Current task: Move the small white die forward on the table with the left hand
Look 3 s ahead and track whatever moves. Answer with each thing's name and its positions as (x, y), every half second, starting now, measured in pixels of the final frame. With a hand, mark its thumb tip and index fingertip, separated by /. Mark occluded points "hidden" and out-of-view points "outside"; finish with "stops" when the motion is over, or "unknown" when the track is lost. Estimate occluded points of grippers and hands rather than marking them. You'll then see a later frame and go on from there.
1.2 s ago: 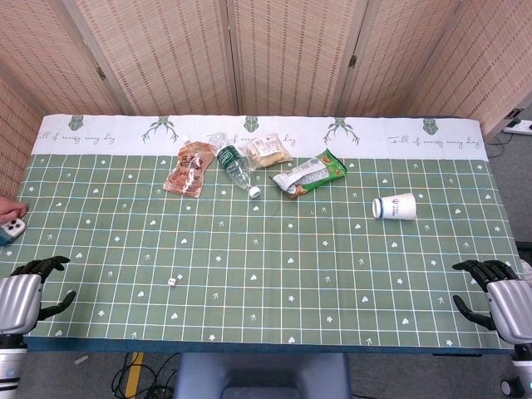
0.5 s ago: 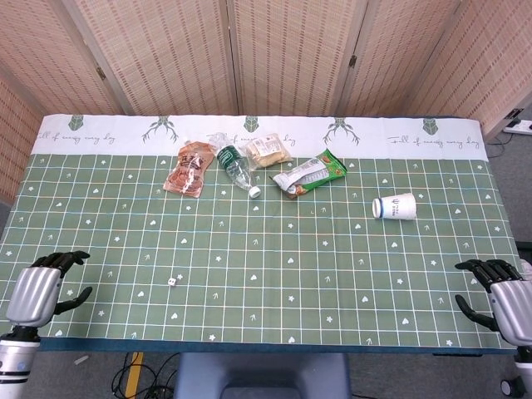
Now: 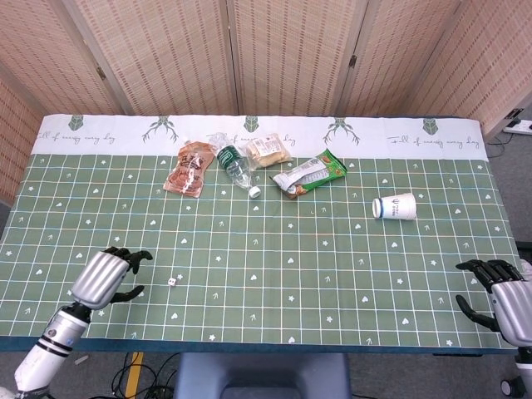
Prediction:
small white die: (172, 282) (172, 282) (172, 282) (172, 282) (174, 281) (188, 261) (196, 245)
left robot hand: (143, 287)/(152, 258) (167, 292)/(176, 269) (171, 289)/(176, 271) (171, 286)/(174, 276) (172, 285)/(174, 276) (175, 270)/(175, 237) (147, 260)/(142, 211)

